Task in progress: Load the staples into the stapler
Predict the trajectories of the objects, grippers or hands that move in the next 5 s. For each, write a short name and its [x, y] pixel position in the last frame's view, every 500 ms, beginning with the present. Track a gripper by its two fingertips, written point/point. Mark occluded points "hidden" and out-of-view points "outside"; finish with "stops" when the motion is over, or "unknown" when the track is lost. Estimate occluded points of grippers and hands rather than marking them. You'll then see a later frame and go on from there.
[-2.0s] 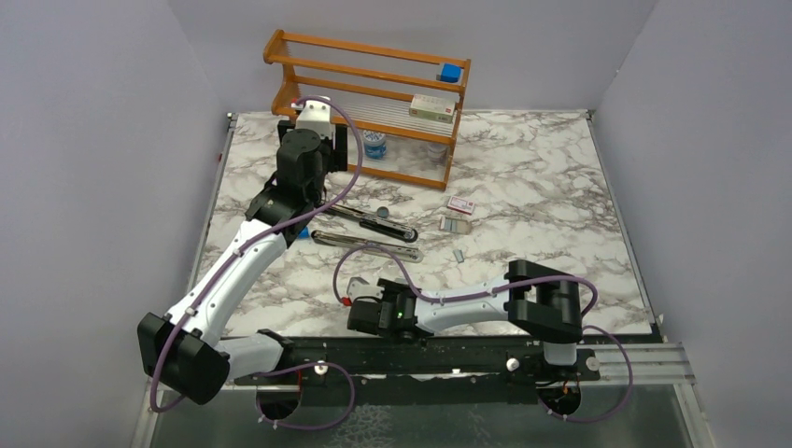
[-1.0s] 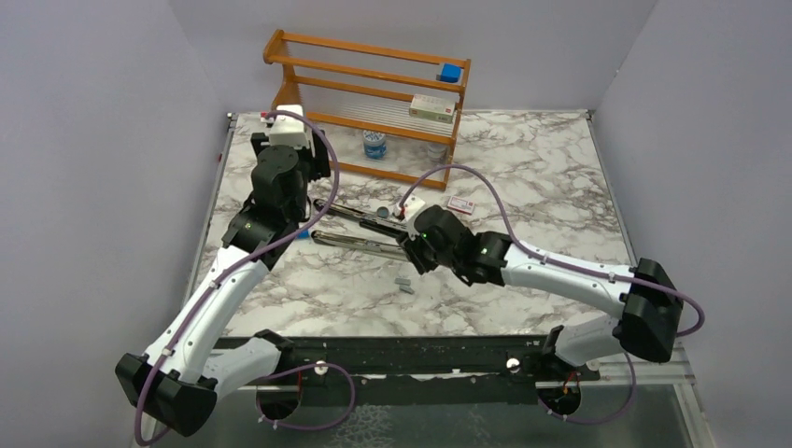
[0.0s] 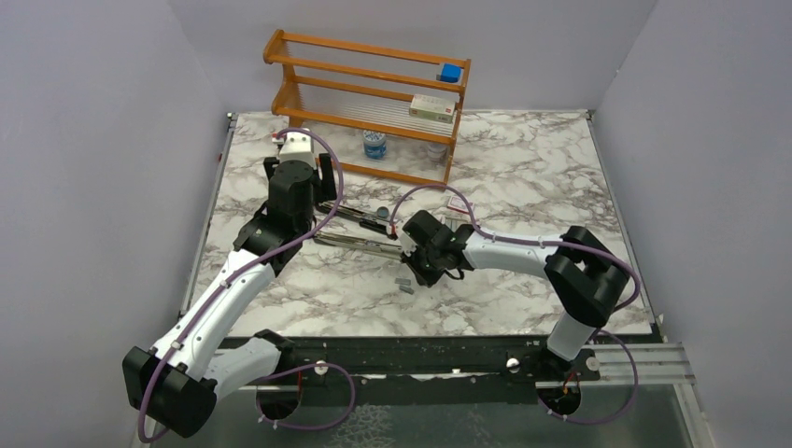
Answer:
robot's right gripper: [419, 282]/[419, 282] [413, 285]/[414, 285] [409, 283]/[409, 282] [408, 287]/[409, 287] [403, 290]/[403, 290] [416, 282]/[416, 282] [414, 285]/[415, 285] [412, 287]/[412, 287] [409, 284]/[410, 284] [377, 302]/[377, 302] [405, 279]/[405, 279]

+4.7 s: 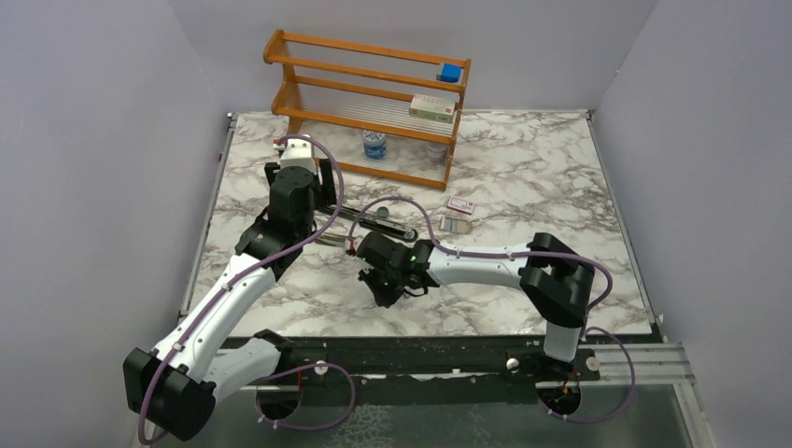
robot's left gripper: [293, 179]/[325, 176] [293, 178]/[326, 175] [293, 179]/[326, 177] [294, 179]/[326, 177] [294, 179]/[326, 177] [290, 184]/[322, 182] [293, 186]/[326, 185] [296, 188]/[329, 188] [298, 189]/[331, 189] stops
robot's right gripper: [379, 301]/[379, 301] [412, 281]/[412, 280] [396, 291]/[396, 291] [382, 298]/[383, 296] [389, 293]/[404, 288] [384, 291]/[401, 292] [389, 302]/[402, 304] [391, 300]/[397, 301] [388, 296]/[390, 297] [383, 285]/[384, 286] [384, 278]/[386, 279]

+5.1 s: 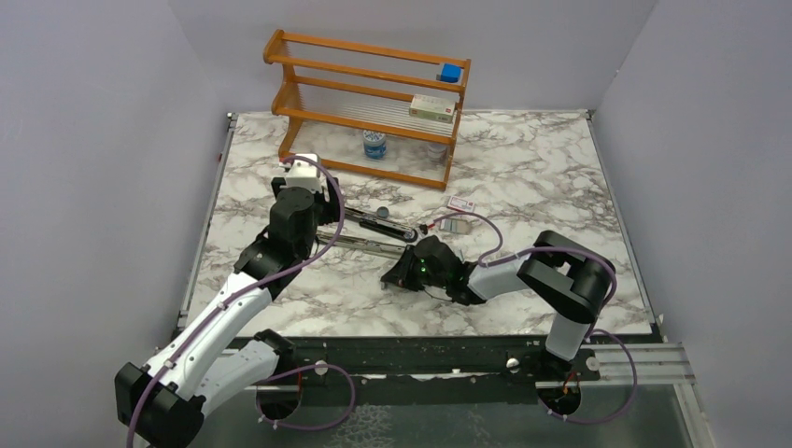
robot's right gripper: [384, 277]/[387, 278] [385, 275]/[388, 276] [386, 275]/[391, 277] [390, 276]/[394, 277] [393, 276]/[395, 277] [398, 277]/[402, 277] [401, 275]/[408, 275] [389, 270]/[398, 266] [386, 277]/[393, 271] stops

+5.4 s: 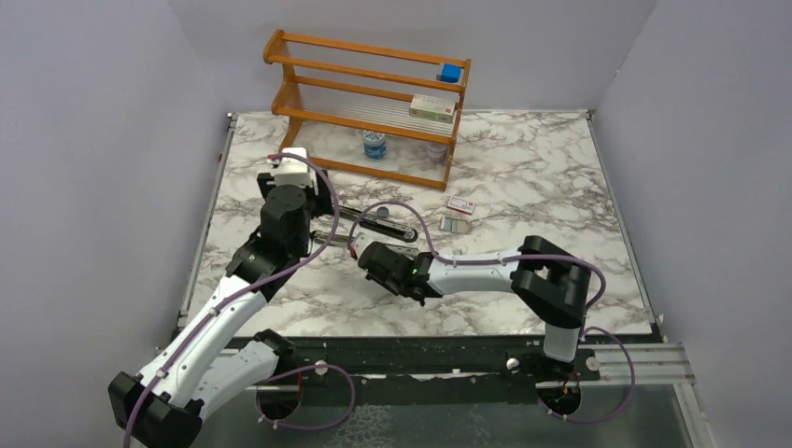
grey staple strip: hidden hidden hidden hidden hidden hidden hidden hidden [405, 201] [439, 152] [448, 157]
robot's left gripper: [286, 183]/[321, 182] [248, 174]/[286, 165] [260, 174]/[297, 168] [267, 174]/[303, 169] [290, 180]/[323, 176] [292, 179]/[326, 175] [293, 180]/[326, 177] [297, 180]/[330, 177] [324, 122]/[364, 126] [383, 94]/[411, 133] [414, 125]/[423, 170]
robot's right gripper: [392, 275]/[394, 272] [398, 272]/[400, 268] [396, 276]/[399, 269] [397, 268]/[405, 261] [401, 266]/[406, 262] [400, 265]/[407, 260] [402, 270]/[408, 265] [403, 269]/[407, 267] [411, 199]/[414, 198] [439, 155]/[441, 152] [455, 168]/[456, 161]

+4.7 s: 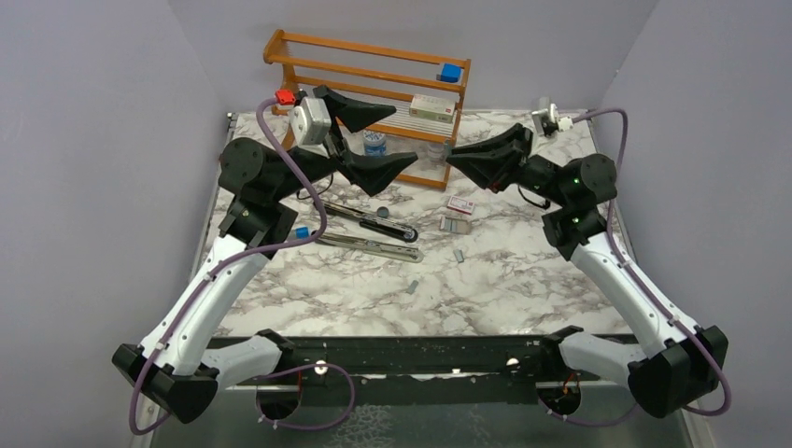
grey staple strip: [447, 150] [449, 161] [450, 168] [450, 169] [450, 170] [449, 172] hidden hidden hidden hidden [382, 278]
robot's left gripper: [395, 108]/[416, 151] [428, 135]/[434, 178] [452, 158]/[453, 188] [453, 164]/[453, 183] [453, 169]/[454, 177] [453, 169]/[454, 175] [429, 160]/[431, 165] [399, 240]/[401, 243] [389, 273]/[390, 277] [386, 277]/[387, 284] [391, 262]/[394, 273]
robot's right gripper: [449, 155]/[451, 150] [454, 172]/[455, 164] [453, 175]/[453, 168] [453, 177]/[453, 170] [453, 179]/[453, 172] [454, 185]/[453, 167] [494, 144]/[509, 128] [491, 147]/[508, 143] [490, 149]/[507, 145] [487, 152]/[505, 148] [485, 163]/[502, 161]

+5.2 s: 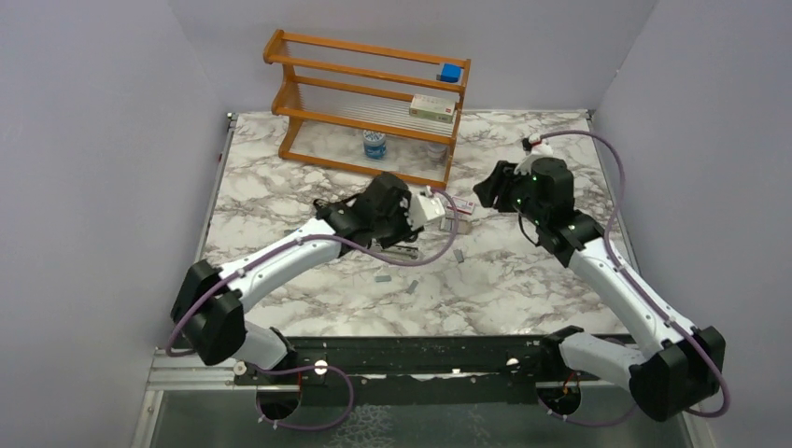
robot's left gripper: [396, 222]/[401, 235] [373, 180]/[389, 192] [374, 186]/[389, 197] stops
robot's right gripper: [476, 187]/[492, 187] [456, 247]/[470, 246] [448, 258]/[459, 255] [447, 247]/[457, 244] [449, 250]/[459, 247] stops

